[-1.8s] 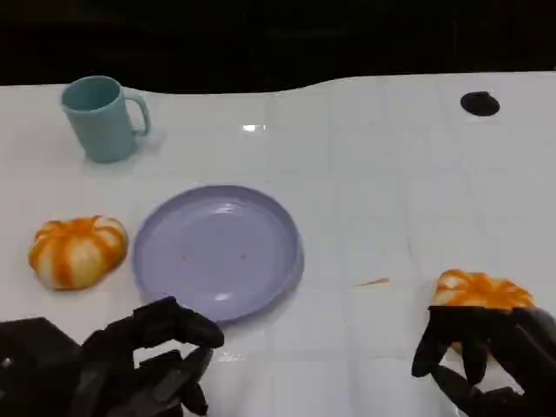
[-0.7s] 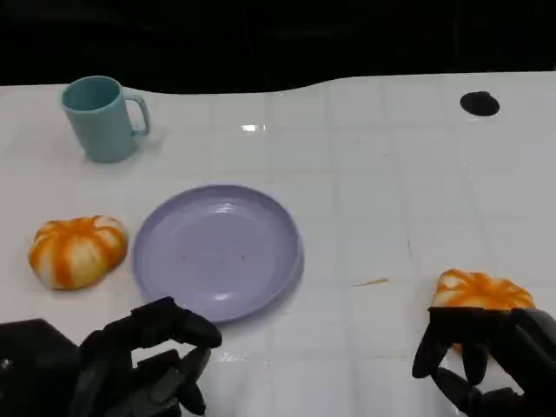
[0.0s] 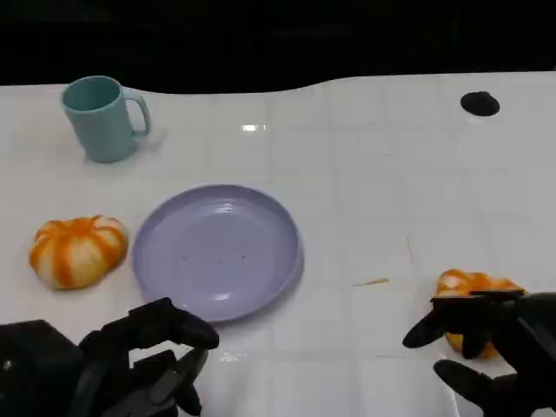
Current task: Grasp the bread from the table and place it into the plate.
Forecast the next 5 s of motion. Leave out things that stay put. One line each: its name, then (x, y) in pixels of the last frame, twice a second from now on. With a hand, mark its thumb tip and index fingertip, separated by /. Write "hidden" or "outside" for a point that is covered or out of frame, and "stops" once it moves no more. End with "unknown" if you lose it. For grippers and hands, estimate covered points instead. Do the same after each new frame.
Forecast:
orange-striped round bread: (483, 314) (483, 314) (483, 314) (483, 314) (483, 313) (479, 307) (475, 297) (481, 284) (477, 267) (433, 255) (371, 246)
left robot hand: (203, 350)/(215, 343) (205, 351)/(217, 345) (208, 354)/(220, 347) (211, 352)/(222, 346) (213, 350)/(224, 344) (214, 350)/(225, 344) (215, 349)/(226, 343) (216, 348)/(228, 342) (217, 347)/(228, 341) (219, 348)/(230, 341) (221, 349)/(234, 343)
right robot hand: (437, 366)/(407, 343) (461, 371)/(413, 296) (486, 373)/(428, 268) (484, 367)/(430, 272) (480, 361)/(432, 276) (470, 339)/(431, 274) (457, 319)/(430, 269) (454, 301)/(440, 272) (447, 284)/(441, 269) (405, 273)/(401, 260) (344, 264)/(341, 252)

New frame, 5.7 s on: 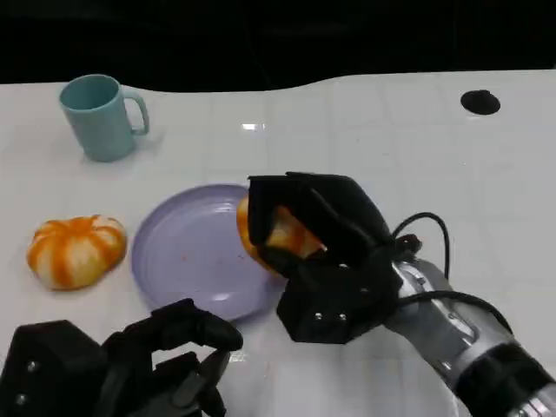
orange-striped round bread: (283, 234) (250, 235) (228, 215) (217, 191) (201, 219) (186, 248) stops
right robot hand: (260, 251)/(256, 242) (233, 259)/(218, 240) (217, 270)/(189, 222) (217, 268)/(187, 192) (219, 268)/(187, 186) (221, 268)/(187, 181) (250, 271)/(219, 225) (307, 295)/(285, 282) (379, 330)/(359, 327) (421, 355)/(401, 357) (437, 368)/(418, 373)

